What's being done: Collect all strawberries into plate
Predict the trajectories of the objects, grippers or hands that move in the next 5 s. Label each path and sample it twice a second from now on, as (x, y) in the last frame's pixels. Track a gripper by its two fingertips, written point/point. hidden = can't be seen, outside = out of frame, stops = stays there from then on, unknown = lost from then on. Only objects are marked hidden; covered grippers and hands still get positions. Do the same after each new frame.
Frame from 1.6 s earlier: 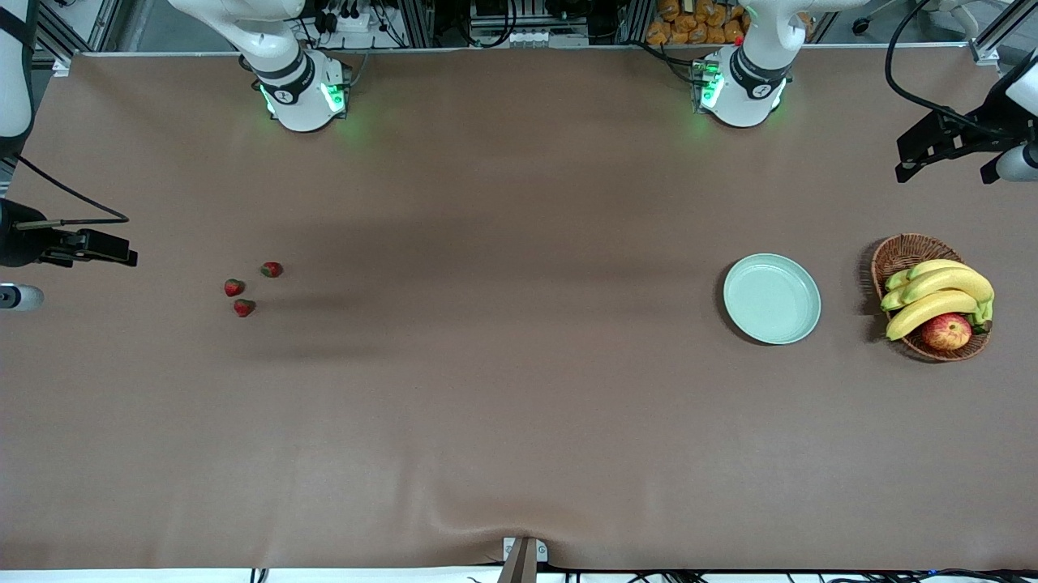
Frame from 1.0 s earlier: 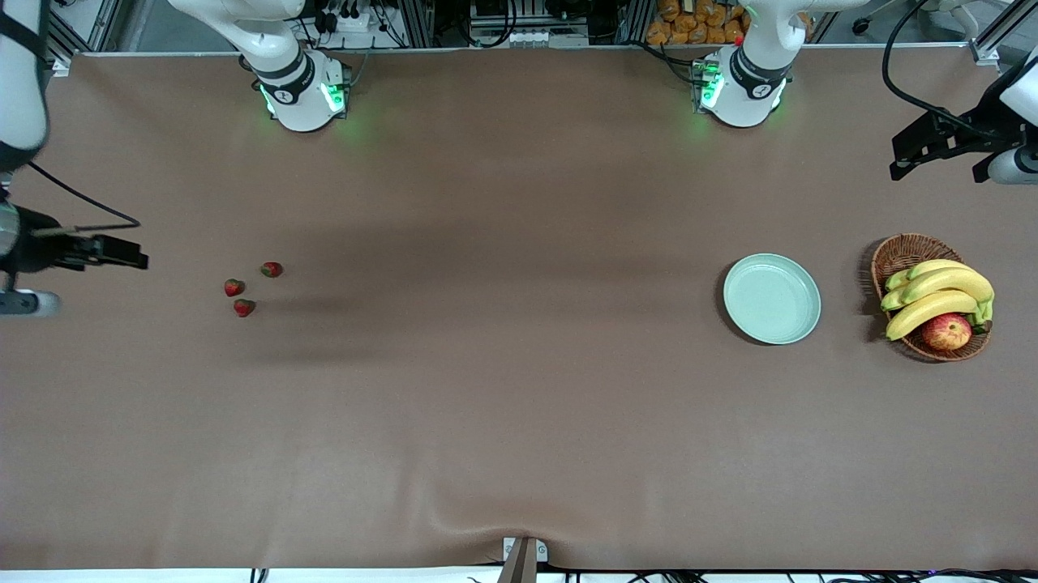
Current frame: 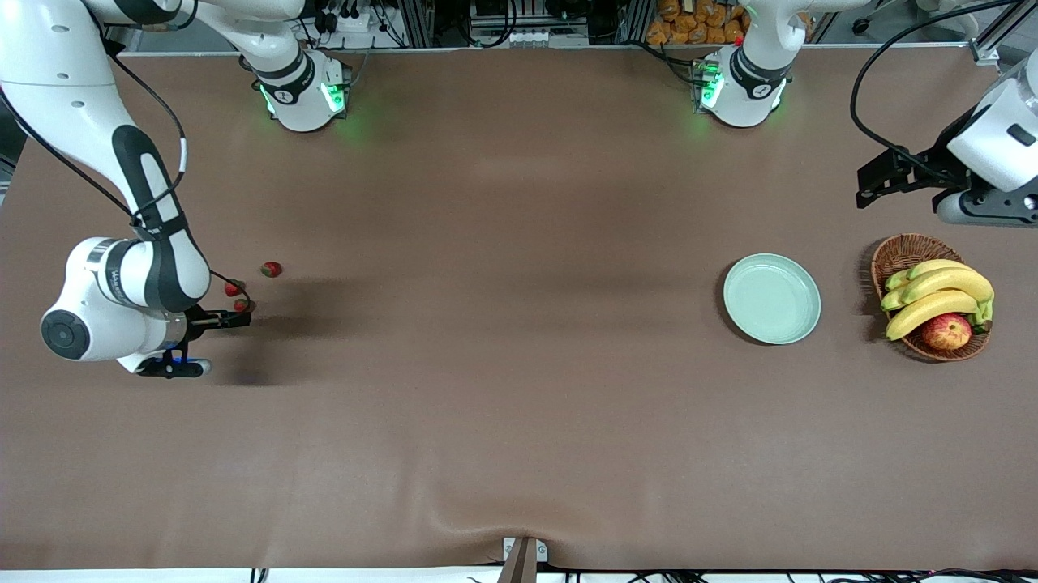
red strawberry: (243, 308) (243, 308) (243, 308) (245, 323) (248, 344) (361, 333) (474, 302) (527, 298) (541, 314) hidden hidden
robot's left gripper: (861, 203)/(931, 206) (836, 222)/(903, 227) (823, 227)/(888, 233) (823, 232)/(889, 238) (811, 232)/(877, 238) (778, 244)/(839, 251) (719, 261)/(772, 267) (671, 269)/(720, 274) (622, 275)/(670, 280) (548, 302)/(593, 315) (528, 323)/(566, 337)
robot's right gripper: (206, 316)/(246, 317) (216, 310)/(254, 310) (232, 303)/(255, 303) (238, 301)/(251, 301) (233, 336)/(247, 335) (355, 327)/(369, 327) (483, 295)/(496, 294) (526, 290)/(539, 291) (502, 304)/(536, 308) (387, 316)/(428, 325) (281, 313)/(323, 317)

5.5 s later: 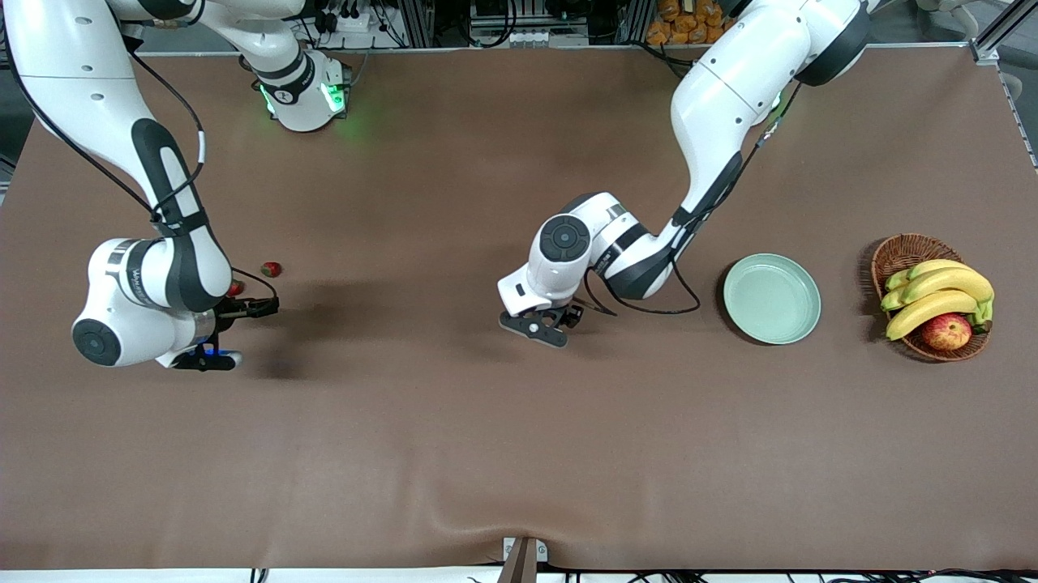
red strawberry: hidden hidden (553, 313) hidden hidden hidden (796, 285) (788, 279) hidden hidden (788, 279)
red strawberry: (271, 269) (271, 269) (271, 269) (271, 269) (271, 269) hidden hidden hidden (517, 304) stops
robot's left gripper: (525, 313)/(555, 325) (530, 303)/(556, 313) (540, 310)/(553, 315) (626, 319)/(642, 321) (772, 308)/(789, 312) (778, 299)/(796, 303) (798, 308)/(846, 316) (804, 287)/(858, 293) (736, 277)/(790, 276) (683, 270)/(735, 264) (615, 272)/(664, 262)
robot's right gripper: (236, 301)/(275, 302) (246, 282)/(284, 282) (249, 272)/(283, 271) (259, 267)/(281, 267) (264, 268)/(277, 268) (273, 308)/(287, 308) (423, 304)/(436, 307) (502, 297)/(513, 302) (492, 304)/(519, 317) (363, 326)/(396, 341) (249, 335)/(290, 336)

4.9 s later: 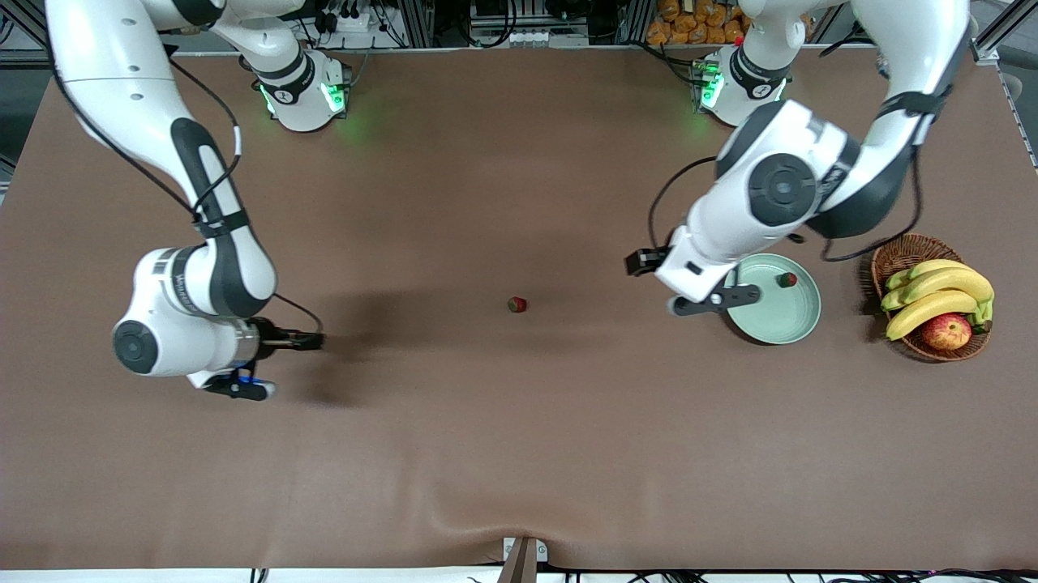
robot's left gripper: (634, 272)/(684, 263) (581, 273)/(628, 260) (551, 285)/(593, 270) (515, 295)/(554, 277) (504, 312)/(539, 292) (506, 310)/(534, 293) (512, 309)/(532, 298) (515, 317)/(529, 310) (610, 321)/(626, 313) (723, 298)/(741, 294) (776, 302)/(799, 301)
robot's right gripper: (276, 333)/(316, 338) (201, 333)/(242, 329) (201, 313)/(239, 309) (213, 297)/(242, 293) (222, 289)/(241, 287) (226, 284)/(242, 283) (221, 301)/(234, 300) (297, 323)/(309, 323) (399, 319)/(410, 320) (517, 293)/(528, 295) (528, 284)/(551, 287)

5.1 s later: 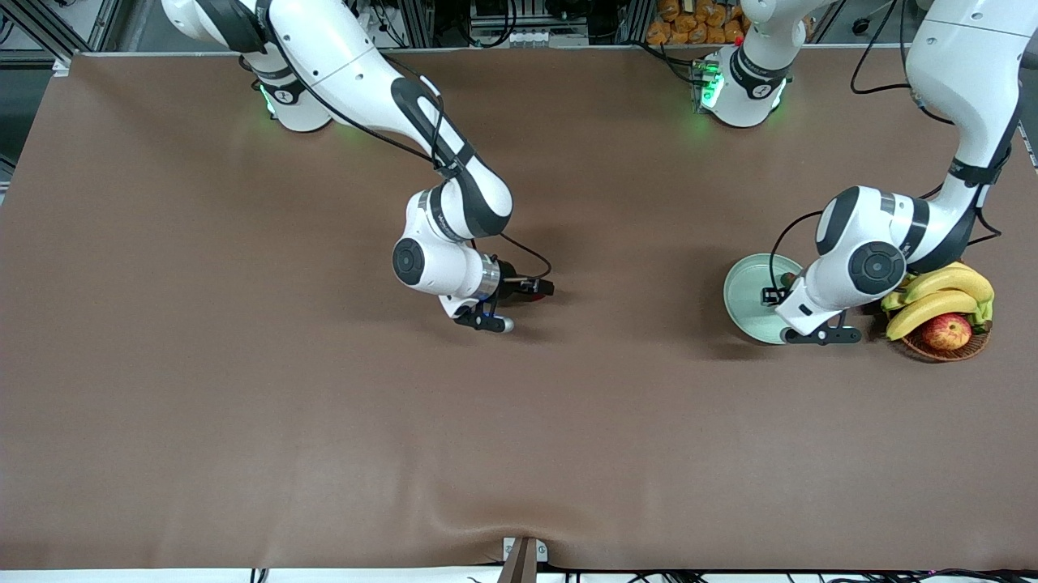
red strawberry: hidden hidden (534, 296) hidden hidden hidden hidden hidden hidden (770, 317) (775, 320)
robot's left gripper: (772, 303)/(800, 302) (690, 305)/(735, 300) (546, 279)/(589, 275) (522, 291)/(552, 289) (525, 294)/(546, 292) (532, 306)/(546, 304) (600, 315)/(615, 312) (703, 307)/(717, 301) (755, 301)/(771, 295) (762, 319)/(805, 305) (784, 297)/(842, 277)
robot's right gripper: (524, 286)/(552, 289) (478, 306)/(517, 308) (332, 293)/(383, 297) (185, 240)/(241, 250) (52, 211)/(115, 216) (21, 193)/(89, 197) (29, 189)/(96, 192) (33, 188)/(98, 193) stops

